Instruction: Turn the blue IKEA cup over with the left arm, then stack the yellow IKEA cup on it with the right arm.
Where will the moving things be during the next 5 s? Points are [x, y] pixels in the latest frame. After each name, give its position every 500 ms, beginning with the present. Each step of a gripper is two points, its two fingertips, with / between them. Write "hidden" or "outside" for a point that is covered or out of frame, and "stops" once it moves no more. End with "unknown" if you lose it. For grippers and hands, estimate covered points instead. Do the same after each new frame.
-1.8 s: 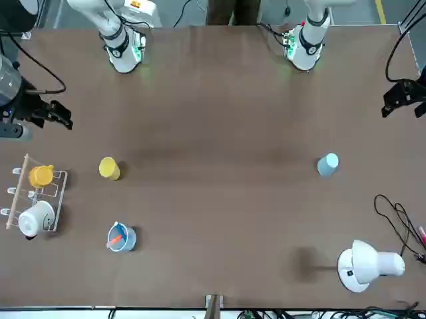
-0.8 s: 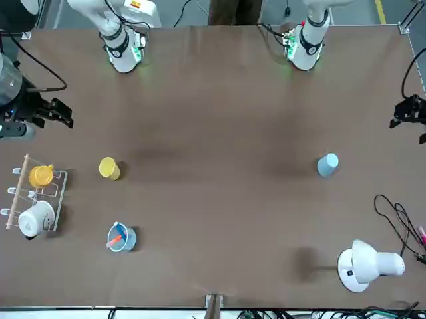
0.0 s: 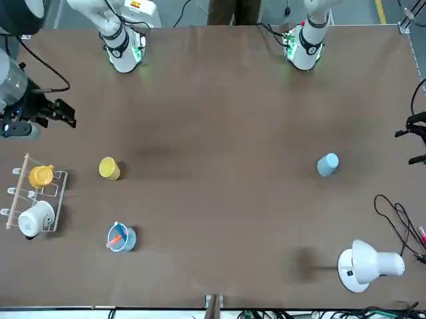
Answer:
blue plastic cup: [328, 165] [328, 165] [328, 165] [328, 165] [328, 165] [327, 165] [330, 169] [342, 171] [341, 165] [326, 158] [303, 160]
left gripper: [75, 128]/[75, 121] [84, 140]/[85, 133] [94, 152]/[96, 145] [100, 160]/[102, 153] [102, 164]/[104, 157] [105, 168]/[107, 161] [107, 170]/[109, 163] [109, 172]/[111, 164] [107, 173]/[109, 167] [103, 174]/[106, 170] [102, 173]/[106, 169]
right gripper: [395, 136]/[409, 163] [373, 142]/[382, 168] [351, 148]/[355, 174] [337, 152]/[339, 177] [330, 154]/[331, 180] [323, 156]/[323, 181] [326, 161]/[324, 181] [338, 163]/[337, 183] [339, 157]/[336, 179] [326, 146]/[326, 174] [303, 150]/[302, 178]

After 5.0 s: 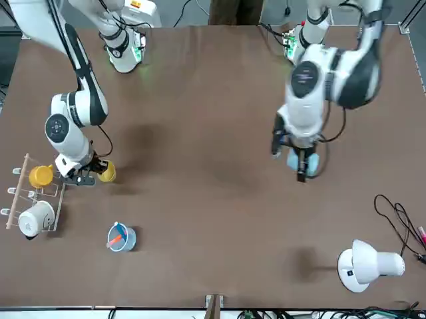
blue plastic cup: [303, 160] [264, 159] [240, 156] [226, 153] [219, 151] [217, 151] stops
yellow plastic cup: [106, 171] [120, 171] [125, 171] [128, 173] [128, 173] [128, 173] [128, 173] [133, 177] [149, 178] [176, 170] [201, 157]
left gripper: [102, 173]/[106, 169] [114, 173]/[117, 168] [118, 173]/[121, 169] [121, 175]/[123, 170] [122, 175]/[124, 171] [122, 176]/[124, 171] [122, 176]/[124, 171] [126, 179]/[128, 175] [142, 180]/[144, 175] [171, 169]/[174, 165] [199, 152]/[203, 149]
right gripper: [303, 150]/[302, 178] [267, 149]/[260, 172] [245, 146]/[236, 167] [231, 143]/[220, 163] [225, 142]/[213, 160] [223, 141]/[211, 160] [223, 144]/[209, 159] [226, 141]/[211, 155] [245, 142]/[229, 157] [276, 150]/[269, 164] [321, 152]/[318, 164]

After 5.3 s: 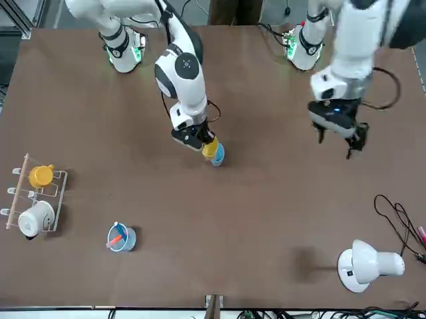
left gripper: [210, 143]/[213, 140] [212, 143]/[215, 140] [215, 143]/[217, 140] [217, 144]/[220, 141] [206, 156]/[212, 151] [191, 174]/[196, 169] [164, 183]/[168, 178] [120, 179]/[123, 173] [76, 175]/[77, 168] [57, 149]/[59, 142] [43, 127]/[45, 121]
right gripper: [359, 146]/[348, 158] [364, 131]/[368, 140] [368, 117]/[387, 123] [373, 102]/[407, 105] [373, 105]/[406, 107] [370, 108]/[404, 111] [369, 112]/[402, 115] [370, 118]/[404, 120] [371, 123]/[405, 125] stops

